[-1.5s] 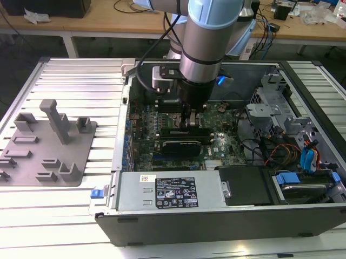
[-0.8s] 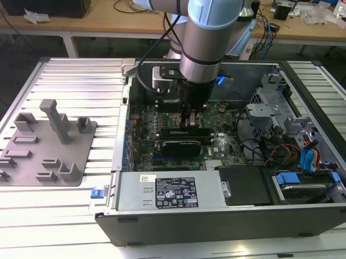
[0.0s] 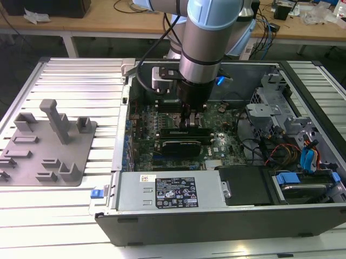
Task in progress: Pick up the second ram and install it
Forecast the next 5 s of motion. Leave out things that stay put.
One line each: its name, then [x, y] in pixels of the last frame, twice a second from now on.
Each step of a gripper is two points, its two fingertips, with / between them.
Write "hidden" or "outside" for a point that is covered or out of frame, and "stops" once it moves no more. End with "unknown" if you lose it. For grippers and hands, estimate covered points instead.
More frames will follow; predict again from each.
gripper: [181, 136]/[181, 136] [181, 136]/[181, 136] [181, 136]/[181, 136] [181, 136]/[181, 136] [181, 136]/[181, 136] [181, 137]/[181, 137] [181, 137]/[181, 137] [181, 138]/[181, 138] [181, 138]/[181, 139] [181, 135]/[182, 139] [182, 129]/[182, 133]

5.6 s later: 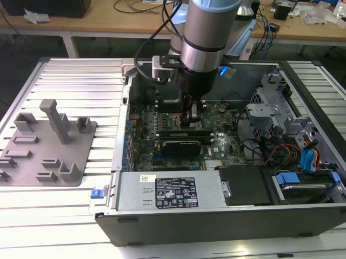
gripper: [182, 128]/[183, 132] [182, 129]/[182, 129] [185, 130]/[185, 130] [186, 130]/[186, 130] [186, 130]/[186, 130] [186, 130]/[186, 130] [190, 130]/[190, 130] [197, 130]/[197, 130] [203, 130]/[203, 130] [203, 131]/[203, 131] [204, 134]/[204, 134]

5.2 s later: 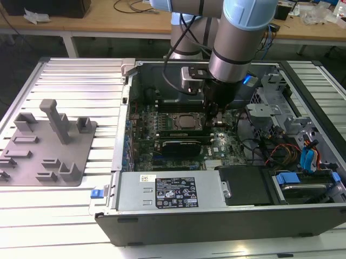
gripper: [204, 134]/[204, 134] [205, 134]/[205, 134] [205, 135]/[205, 135] [204, 136]/[204, 136] [205, 134]/[205, 134] [204, 133]/[204, 133] [197, 133]/[197, 133] [194, 133]/[194, 133] [190, 133]/[190, 133] [180, 133]/[180, 133] [175, 134]/[175, 134]

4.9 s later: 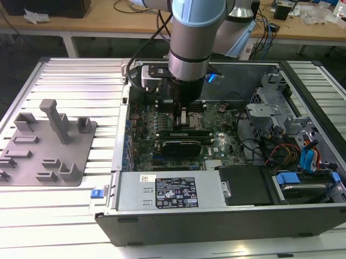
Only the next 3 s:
gripper: [175, 134]/[175, 134] [174, 135]/[174, 135] [174, 136]/[174, 136] [174, 137]/[174, 137] [175, 133]/[175, 133] [177, 130]/[177, 130] [186, 130]/[186, 130]

